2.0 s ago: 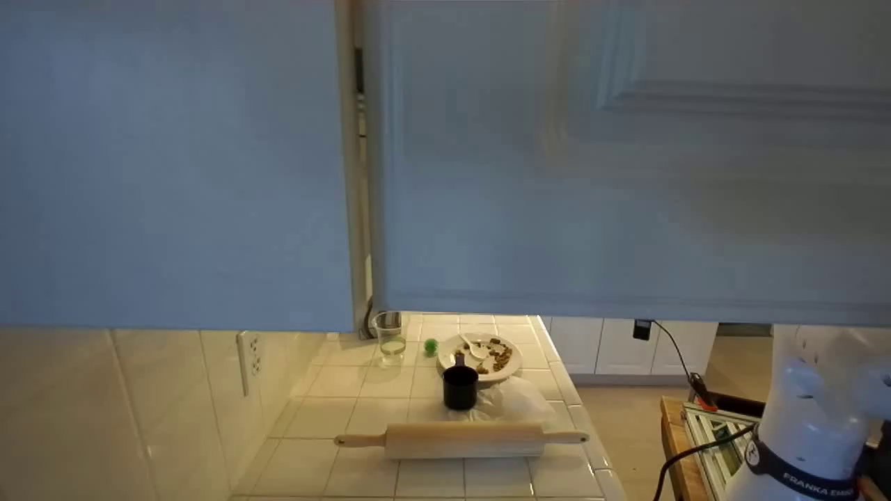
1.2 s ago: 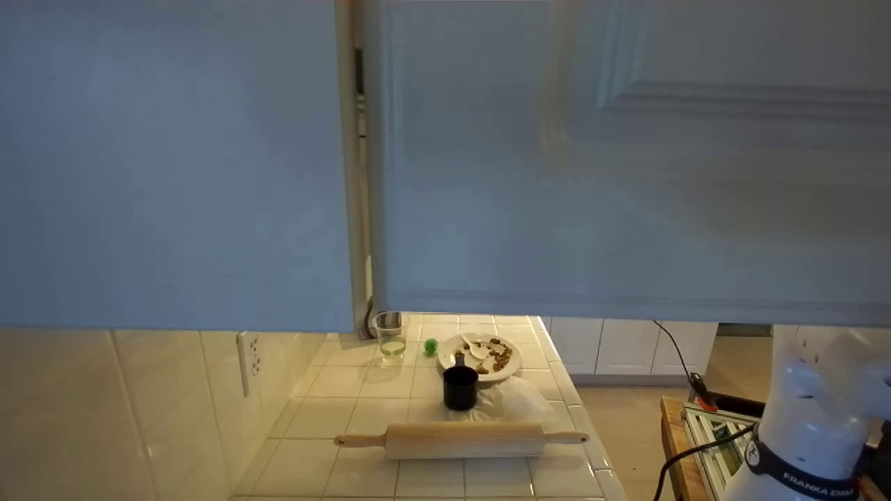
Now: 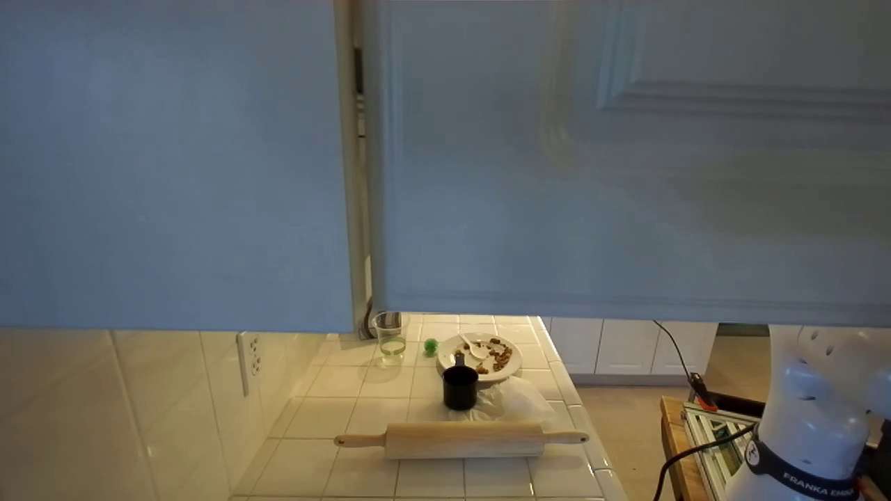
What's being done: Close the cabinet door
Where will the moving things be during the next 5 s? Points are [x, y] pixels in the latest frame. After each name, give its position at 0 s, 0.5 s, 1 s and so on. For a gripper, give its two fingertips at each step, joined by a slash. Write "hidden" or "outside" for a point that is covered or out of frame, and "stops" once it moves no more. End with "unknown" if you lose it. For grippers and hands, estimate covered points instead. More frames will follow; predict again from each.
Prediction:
robot gripper: [691, 175]/[684, 173] [717, 113]/[708, 111] [750, 40]/[740, 40] outside outside outside outside outside outside outside outside

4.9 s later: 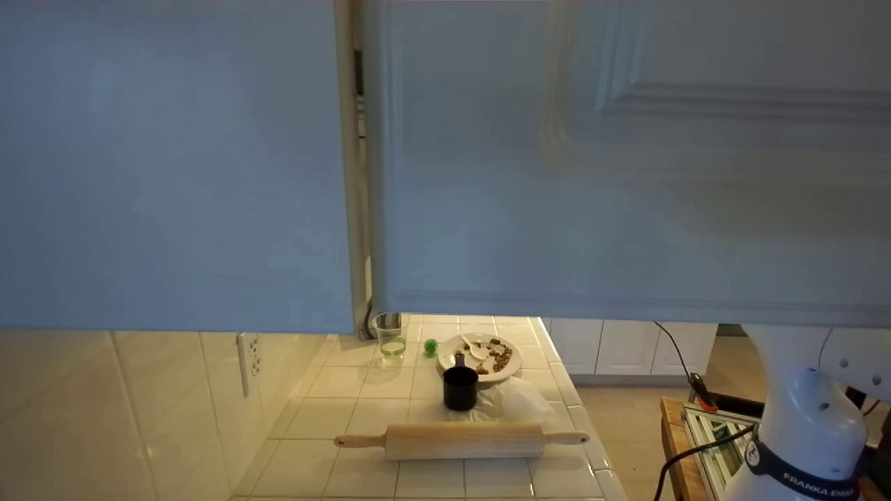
white paneled cabinet door: [635, 157] [635, 157] [635, 157] [635, 157] [635, 157] [634, 157] [634, 156] [630, 152] [625, 146] [620, 140] [596, 137]

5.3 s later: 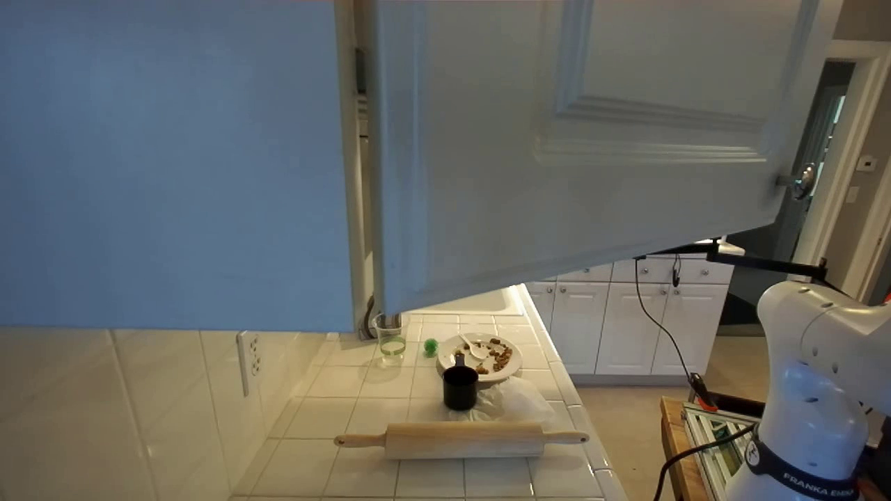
white paneled cabinet door: [579, 135] [536, 131] [531, 131] [528, 131] [577, 136] [625, 146] [637, 162] [640, 170] [637, 164] [635, 158] [635, 157]

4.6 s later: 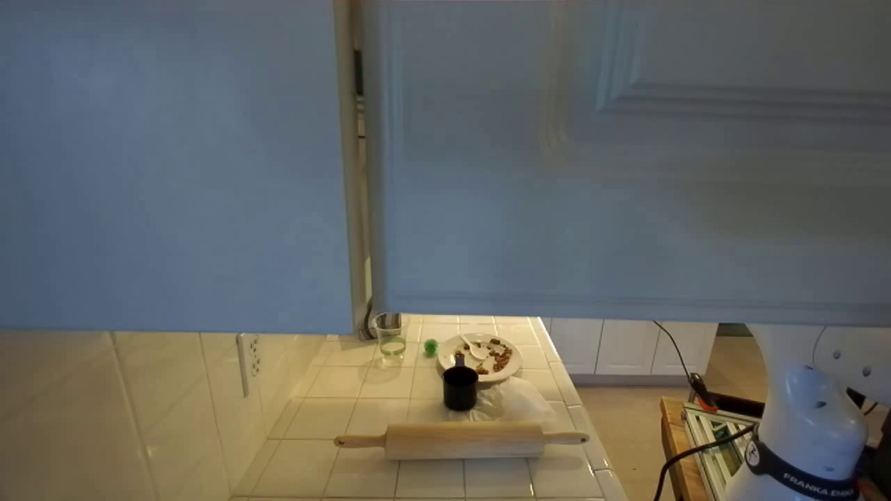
white paneled cabinet door: [635, 157] [635, 157] [635, 157] [635, 157] [634, 156] [632, 154] [629, 149] [625, 144] [611, 140] [589, 136] [569, 134]

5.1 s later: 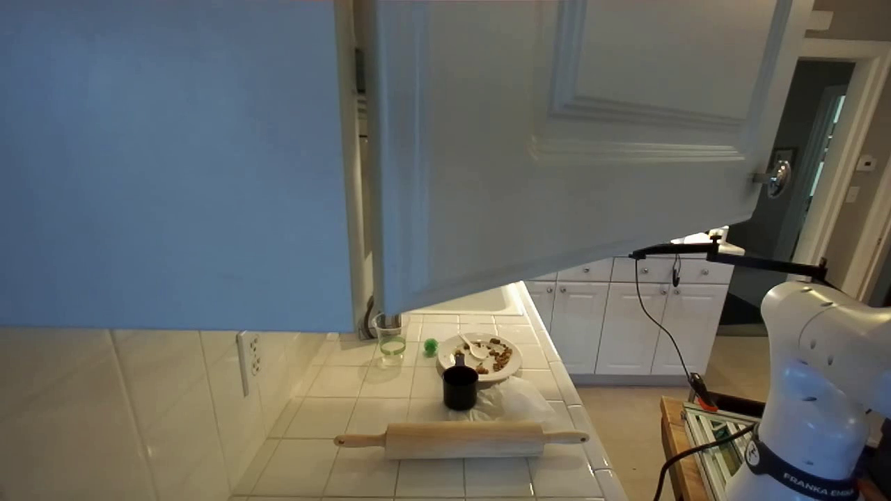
white paneled cabinet door: [564, 134] [533, 131] [517, 129] [503, 129] [484, 128] [472, 128] [459, 127] [451, 127] [445, 127] [426, 128] [402, 132]

